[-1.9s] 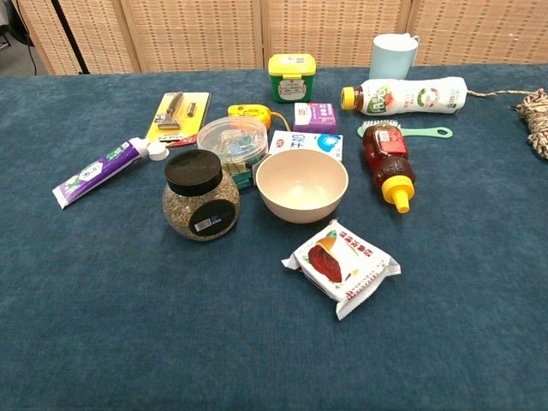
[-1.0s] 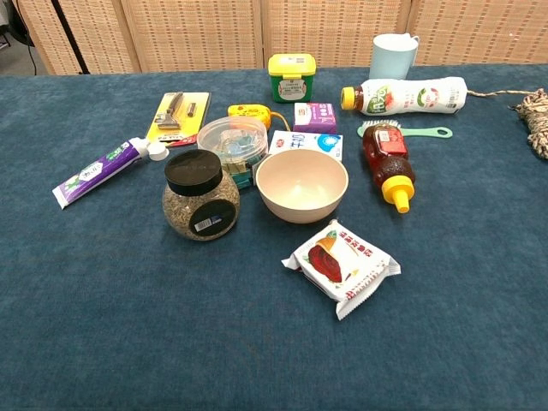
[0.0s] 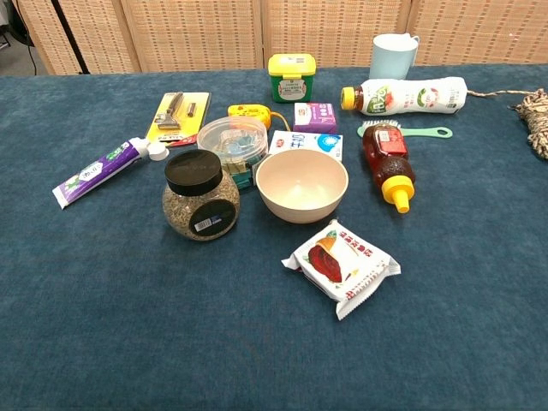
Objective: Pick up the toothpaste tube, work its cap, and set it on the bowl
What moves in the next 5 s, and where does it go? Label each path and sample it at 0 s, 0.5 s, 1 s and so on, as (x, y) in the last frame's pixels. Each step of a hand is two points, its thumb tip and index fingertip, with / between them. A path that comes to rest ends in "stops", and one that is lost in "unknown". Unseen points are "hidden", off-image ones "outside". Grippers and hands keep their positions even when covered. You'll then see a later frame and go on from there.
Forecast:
purple toothpaste tube: (106, 170) (106, 170) (106, 170) (106, 170) (112, 173) (111, 185) (110, 186) (110, 186) (110, 188) (109, 198) (107, 201)
left robot hand: outside (31, 185)/(67, 111) (67, 182)/(98, 125) (106, 181)/(132, 134) (146, 187)/(170, 140) (134, 209)/(168, 159) (110, 199)/(143, 149) (120, 197)/(144, 161) (122, 198)/(141, 165) (120, 211)/(143, 176) (114, 212)/(138, 180)

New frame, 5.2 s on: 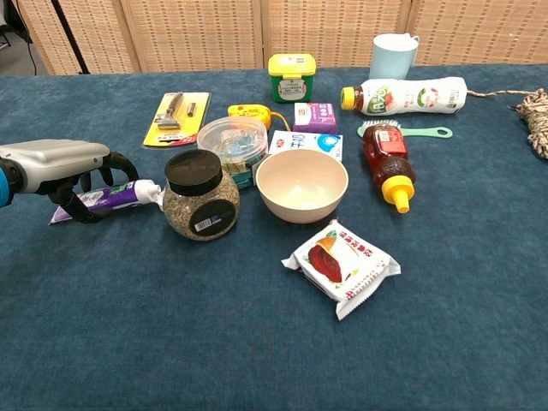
purple toothpaste tube: (106, 199) (106, 202) (106, 198) (101, 192) (81, 162) (56, 115) (101, 91) (160, 89) (212, 92) (251, 100) (287, 111)
left robot hand: (111, 211)/(135, 180) (120, 213)/(147, 181) (119, 205)/(143, 178) (113, 196)/(138, 172) (90, 166)/(117, 142) (58, 121)/(91, 95) (109, 93)/(149, 66) (167, 89)/(208, 61) (218, 92)/(256, 63) (258, 100)/(295, 70) (295, 108)/(328, 78)
right robot hand: outside outside outside outside outside outside outside (526, 106)/(544, 0) (462, 133)/(468, 11) (431, 148)/(415, 13) (405, 158)/(391, 32)

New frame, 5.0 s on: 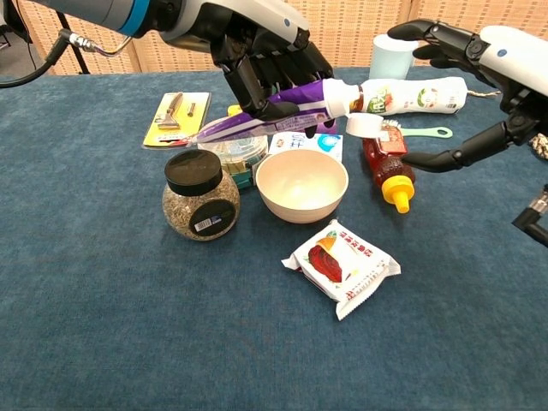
purple toothpaste tube: (289, 112) (300, 117) (300, 121) (295, 133) (287, 136) (271, 123) (224, 94) (231, 80) (242, 75) (261, 77) (294, 81)
left robot hand: (297, 109)/(330, 79) (312, 114)/(344, 85) (313, 118)/(346, 88) (306, 131)/(338, 105) (300, 137)/(334, 113) (284, 124)/(319, 99) (237, 96)/(269, 70) (246, 80)/(275, 52) (257, 75)/(288, 48) (278, 78)/(307, 51) (310, 82)/(339, 54)
right robot hand: (403, 158)/(390, 33) (381, 151)/(372, 28) (369, 145)/(361, 21) (367, 147)/(358, 20) (362, 147)/(351, 21) (376, 143)/(366, 23) (406, 140)/(405, 28) (420, 79)/(426, 15) (516, 27)/(437, 6) (525, 0)/(436, 3) (522, 0)/(442, 0)

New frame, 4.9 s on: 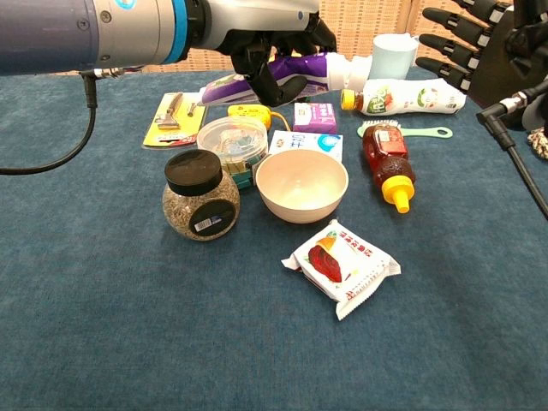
purple toothpaste tube: (289, 80) (313, 86) (325, 91) (327, 91) (329, 89) (329, 88) (330, 92) stops
left robot hand: (305, 80)/(333, 52) (333, 87)/(361, 60) (346, 94)/(373, 66) (346, 94)/(374, 66) (349, 91)/(376, 64) (350, 90)/(377, 63) (354, 94)/(379, 67) (355, 96)/(381, 70) (355, 95)/(382, 70) (357, 91)/(384, 66) (360, 92)/(387, 67)
right robot hand: (522, 0)/(444, 0) (521, 0)/(438, 0) (502, 0)/(423, 3) (471, 0)/(403, 5) (444, 0)/(387, 8) (432, 0)/(382, 10) (423, 0)/(376, 11) (416, 0)/(370, 11) stops

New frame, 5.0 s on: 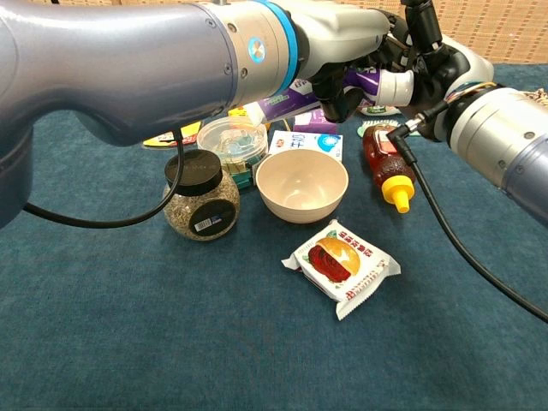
purple toothpaste tube: (330, 94) (328, 109) (328, 114) (316, 109) (268, 94) (243, 102) (255, 106) (217, 101) (225, 104) (224, 105) (235, 147)
left robot hand: (360, 92)/(387, 67) (364, 98)/(395, 72) (364, 98)/(394, 70) (353, 93)/(382, 64) (303, 84)/(333, 55) (273, 94)/(304, 69) (286, 100)/(314, 76) (242, 96)/(270, 73) (233, 94)/(264, 68) (229, 88)/(267, 61) (246, 94)/(265, 51)
right robot hand: (414, 0)/(367, 12) (408, 0)/(362, 14) (401, 0)/(357, 13) (401, 0)/(358, 13) (417, 0)/(374, 15) (429, 0)/(392, 22) (444, 0)/(405, 23) (443, 0)/(407, 23) (456, 0)/(414, 18) (468, 0)/(420, 12) (488, 0)/(432, 5)

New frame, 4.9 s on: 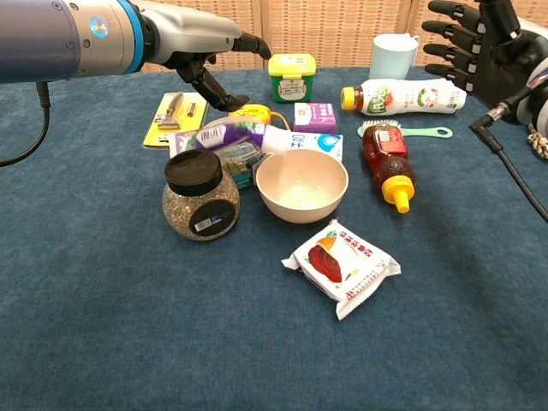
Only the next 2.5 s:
purple toothpaste tube: (230, 139) (258, 182) stops
beige bowl: (301, 186) (295, 199) stops
left robot hand: (247, 99)/(269, 57) (240, 74)/(249, 29) (128, 59)/(123, 8) outside outside outside
right robot hand: (485, 0)/(430, 6) (503, 0)/(442, 0) (460, 43)/(457, 0) (485, 88)/(500, 6) (527, 116)/(536, 11) outside

